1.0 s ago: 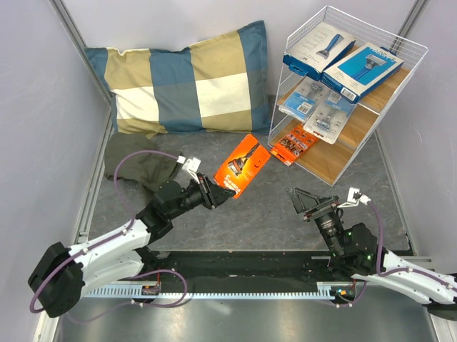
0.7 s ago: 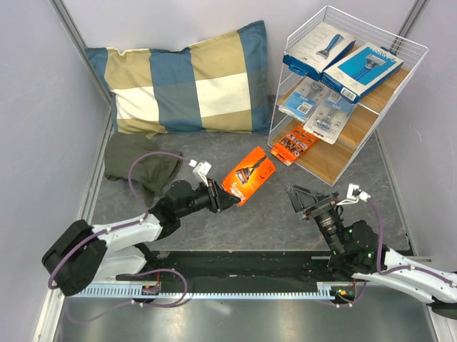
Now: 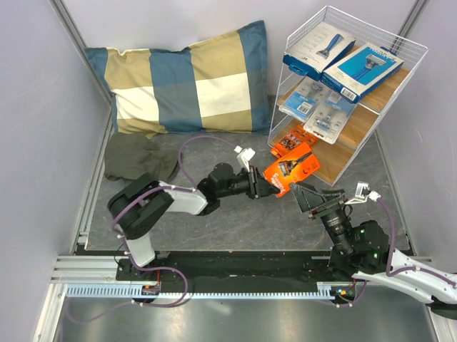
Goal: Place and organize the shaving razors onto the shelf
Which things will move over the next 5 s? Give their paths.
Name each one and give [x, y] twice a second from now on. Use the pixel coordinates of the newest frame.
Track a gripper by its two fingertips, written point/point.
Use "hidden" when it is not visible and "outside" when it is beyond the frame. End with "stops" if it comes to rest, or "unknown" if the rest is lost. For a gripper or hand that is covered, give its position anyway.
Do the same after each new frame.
orange razor box: [291, 169] [309, 162] [319, 158] [323, 164] [323, 162] [319, 157] [314, 151] stops
robot's left gripper: [278, 190]/[280, 190] [297, 180]/[299, 180] [308, 177]/[310, 176] [314, 184]/[316, 183] [316, 182]/[317, 180] [316, 175]/[318, 173] [311, 168]/[312, 166] [309, 169]/[315, 158] [303, 173]/[315, 162] [296, 179]/[312, 173] [275, 160]/[296, 164]
robot's right gripper: [291, 183]/[298, 182] [302, 183]/[307, 180] [304, 183]/[310, 181] [303, 184]/[310, 182] [305, 183]/[312, 182] [306, 184]/[314, 183] [307, 184]/[314, 183] [306, 184]/[314, 184] [306, 184]/[314, 184] [306, 185]/[313, 184] [283, 188]/[297, 187]

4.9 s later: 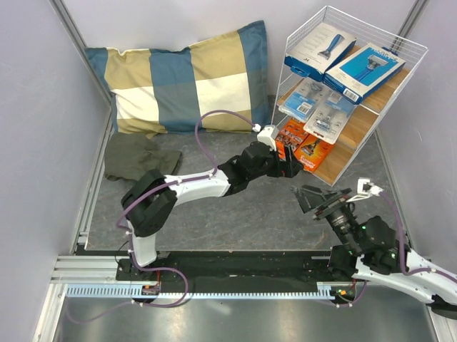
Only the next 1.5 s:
robot's left gripper: [282, 164]/[302, 166] [224, 152]/[247, 155] [182, 164]/[205, 163] [183, 170]/[204, 169]
robot's right gripper: [292, 186]/[303, 185] [248, 196]/[269, 190] [236, 197]/[257, 191] [239, 194]/[259, 190]

